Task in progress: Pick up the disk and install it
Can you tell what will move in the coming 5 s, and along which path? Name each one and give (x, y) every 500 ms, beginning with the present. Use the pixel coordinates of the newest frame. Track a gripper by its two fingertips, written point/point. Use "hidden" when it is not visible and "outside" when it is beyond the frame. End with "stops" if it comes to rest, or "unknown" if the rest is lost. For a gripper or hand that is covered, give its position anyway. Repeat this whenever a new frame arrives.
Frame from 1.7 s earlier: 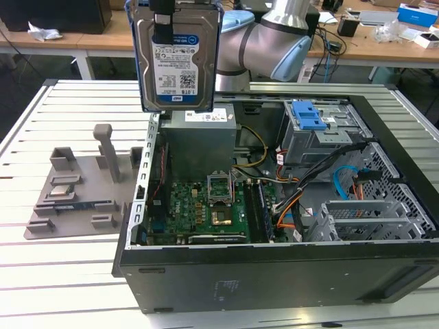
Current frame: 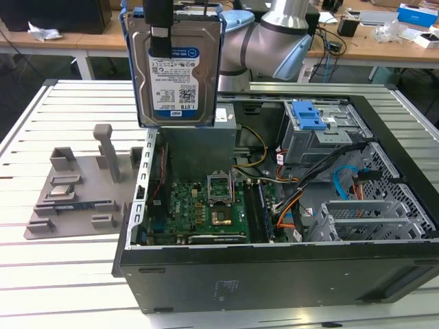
hard disk in blue caddy: (174, 70) (173, 80) (173, 90) (188, 96) (215, 97) (242, 99) (260, 99) (273, 99) (285, 99) (294, 99) (304, 99)
black two-finger gripper: (160, 58)/(162, 49) (159, 68)/(160, 60) (157, 79)/(158, 70) (174, 85)/(175, 75) (203, 86)/(203, 76) (232, 87)/(231, 78) (251, 88)/(250, 79) (266, 89)/(265, 79) (280, 89)/(278, 80) (289, 90)/(287, 80) (300, 90)/(297, 80)

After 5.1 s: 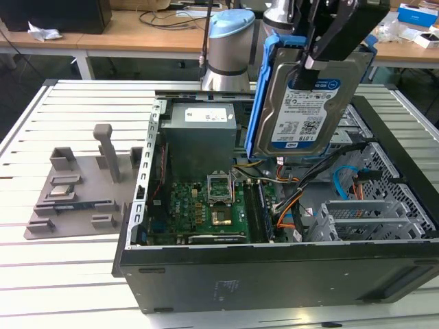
hard disk in blue caddy: (306, 99) (317, 100) (328, 104) (337, 114) (347, 125) (351, 133) (355, 139) (362, 141) (371, 141) (379, 142) (386, 143)
black two-finger gripper: (303, 90)/(299, 80) (315, 90)/(311, 81) (327, 95)/(323, 85) (339, 106)/(334, 96) (350, 117)/(346, 107) (356, 127)/(351, 116) (360, 135)/(355, 124) (367, 137)/(362, 126) (378, 137)/(372, 126) (387, 139)/(381, 128) (395, 140)/(389, 129)

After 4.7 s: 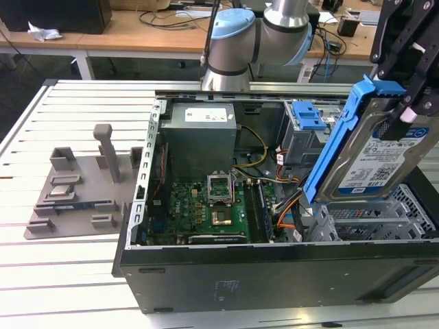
hard disk in blue caddy: (382, 143) (389, 143) (396, 144) (403, 145) (409, 145) (418, 145) (424, 145) (429, 146) (434, 146) (438, 147) (436, 149)
black two-finger gripper: (390, 139)/(384, 128) (398, 140)/(392, 129) (405, 141)/(399, 130) (413, 142)/(406, 131) (420, 143)/(414, 132) (429, 143)/(423, 132) (436, 143)/(430, 132) (437, 143)/(435, 132) (438, 143)/(438, 132) outside outside

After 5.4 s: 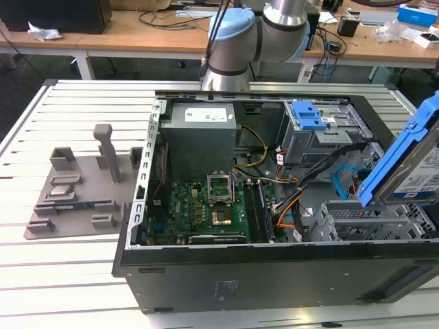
hard disk in blue caddy: (434, 151) (416, 157) (403, 160) (401, 160) (401, 162) (399, 163) (392, 167) (385, 174) (380, 181) (376, 187) (371, 194)
black two-finger gripper: outside (425, 158)/(418, 147) (420, 160)/(413, 149) (418, 160)/(412, 149) (418, 161)/(411, 151) (416, 162)/(409, 152) (410, 165)/(404, 155) (402, 173)/(396, 163) (396, 180)/(390, 170) (391, 186)/(385, 176) (387, 192)/(380, 180)

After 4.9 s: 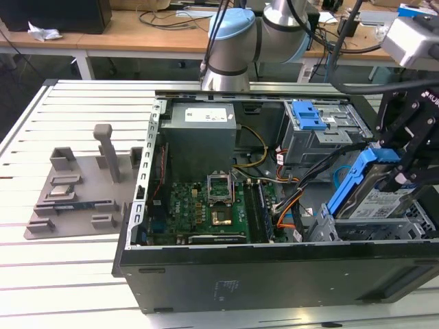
hard disk in blue caddy: (372, 191) (367, 203) (361, 215) (356, 225) stops
black two-finger gripper: (387, 191)/(381, 181) (386, 193)/(376, 179) (385, 196)/(372, 176) (384, 196)/(368, 175) (380, 192)/(372, 179) (378, 188)/(375, 183) (380, 187)/(377, 182) (387, 185)/(383, 180) (385, 177)/(381, 172) (383, 173)/(379, 168) (381, 172)/(377, 167)

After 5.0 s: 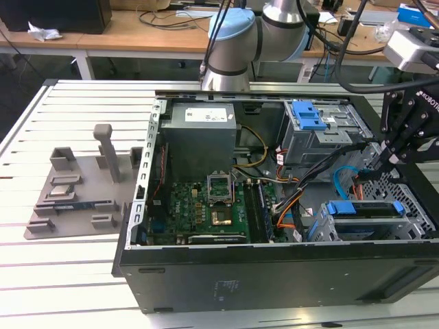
black power cable connector: (369, 176) (369, 176) (369, 176) (369, 176) (369, 176) (369, 177) (369, 178) (369, 180) (373, 186) (377, 193) (381, 199)
black two-finger gripper: (381, 172)/(377, 167) (383, 175)/(373, 163) (382, 178)/(370, 163) (378, 180)/(367, 166) (375, 182)/(365, 169) (374, 181)/(367, 172) (373, 182)/(368, 175) (374, 183)/(369, 177) (377, 191)/(372, 184) (380, 198)/(375, 191) (383, 206)/(378, 199)

